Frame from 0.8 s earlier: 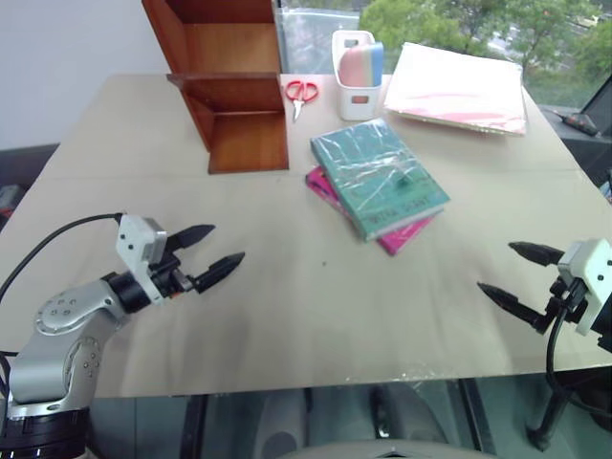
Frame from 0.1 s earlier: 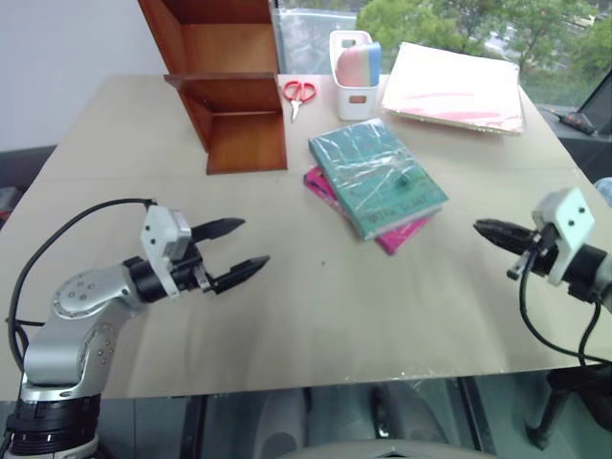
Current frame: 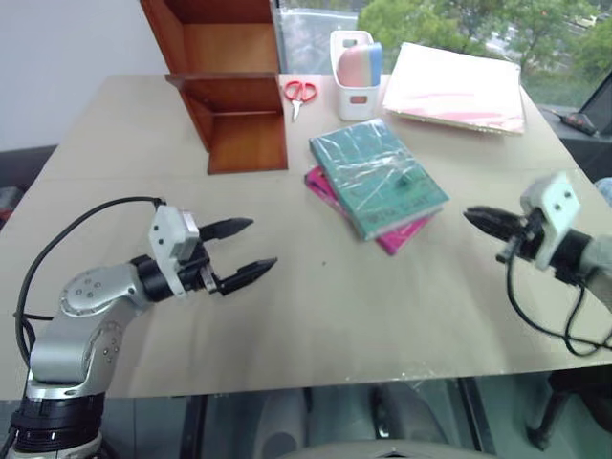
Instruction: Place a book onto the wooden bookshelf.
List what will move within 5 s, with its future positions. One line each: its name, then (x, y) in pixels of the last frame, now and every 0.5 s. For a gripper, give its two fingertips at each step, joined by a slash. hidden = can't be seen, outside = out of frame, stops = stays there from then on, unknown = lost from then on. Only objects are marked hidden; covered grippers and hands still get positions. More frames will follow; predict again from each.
teal plastic-wrapped book: (378, 177) (373, 177) (367, 178) (361, 178) (355, 179) (348, 181) (352, 181) (353, 181) (353, 181) (353, 184) (352, 186)
left gripper: (253, 221)/(278, 258) (259, 222)/(285, 258) (262, 224)/(289, 257) (261, 226)/(288, 259) (261, 228)/(287, 260) (260, 226)/(288, 255) (264, 211)/(292, 231) (297, 211)/(300, 218) (327, 193)/(321, 214) (329, 191)/(324, 208) (322, 194)/(319, 203)
right gripper: (467, 208)/(463, 214) (408, 188)/(404, 195) (358, 174)/(353, 182) (370, 168)/(366, 176) (383, 162)/(379, 170) (397, 159)/(391, 171) (443, 159)/(425, 188) (445, 202)/(415, 249) (438, 211)/(403, 259) (441, 209)/(405, 256) (443, 206)/(406, 252)

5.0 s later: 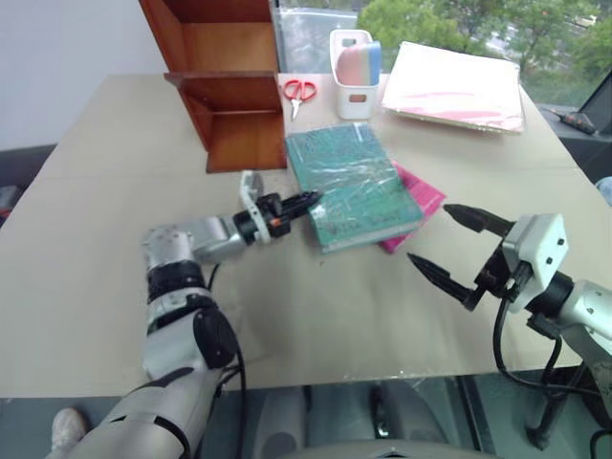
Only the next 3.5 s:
teal plastic-wrapped book: (352, 186) (438, 59) (320, 57) (266, 50) (254, 51) (244, 53) (245, 58) (246, 61)
left gripper: (322, 194)/(319, 203) (373, 86)/(380, 97) (340, 48)/(339, 67) (298, 36)/(298, 57) (274, 31)/(274, 56) (243, 21)/(243, 56) (257, 145)/(274, 172) (265, 219)/(293, 242)
right gripper: (443, 206)/(406, 252) (452, 199)/(417, 247) (446, 162)/(406, 210) (468, 111)/(423, 166) (465, 110)/(423, 166) (463, 113)/(424, 168) (482, 186)/(447, 227) (493, 230)/(461, 262)

